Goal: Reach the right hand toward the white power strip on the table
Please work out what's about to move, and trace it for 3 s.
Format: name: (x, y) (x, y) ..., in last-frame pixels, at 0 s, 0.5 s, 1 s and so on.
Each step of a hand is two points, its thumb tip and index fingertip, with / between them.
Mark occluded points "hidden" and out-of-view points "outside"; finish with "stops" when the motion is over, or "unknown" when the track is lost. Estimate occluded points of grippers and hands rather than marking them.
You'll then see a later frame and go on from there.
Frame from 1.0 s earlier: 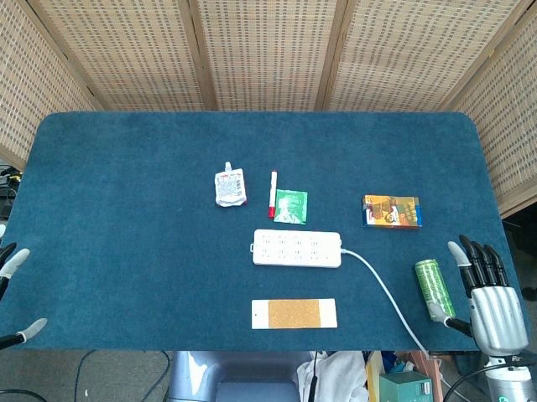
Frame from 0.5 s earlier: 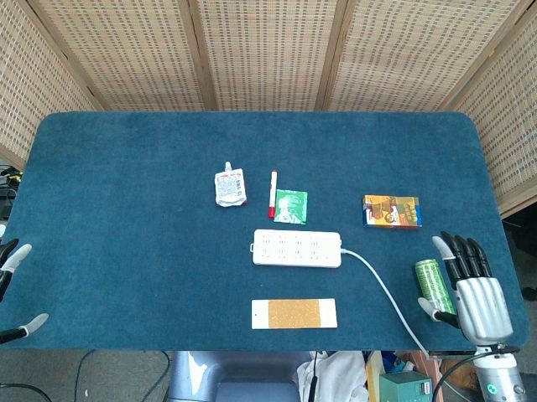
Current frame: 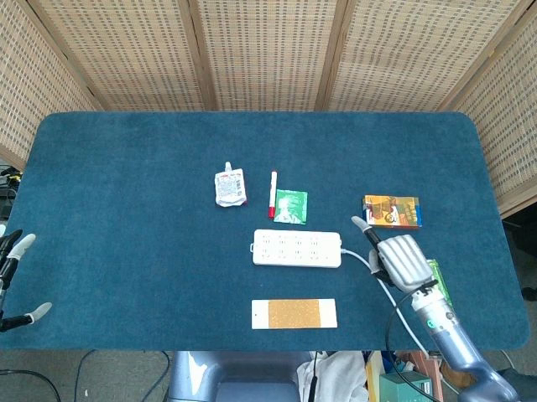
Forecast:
right robot hand: (372, 251)/(353, 218) (343, 253)/(326, 235) (345, 259)/(329, 244) (343, 261)/(328, 245) (341, 262)/(326, 247) (340, 262)/(325, 247) (348, 235)/(330, 216)

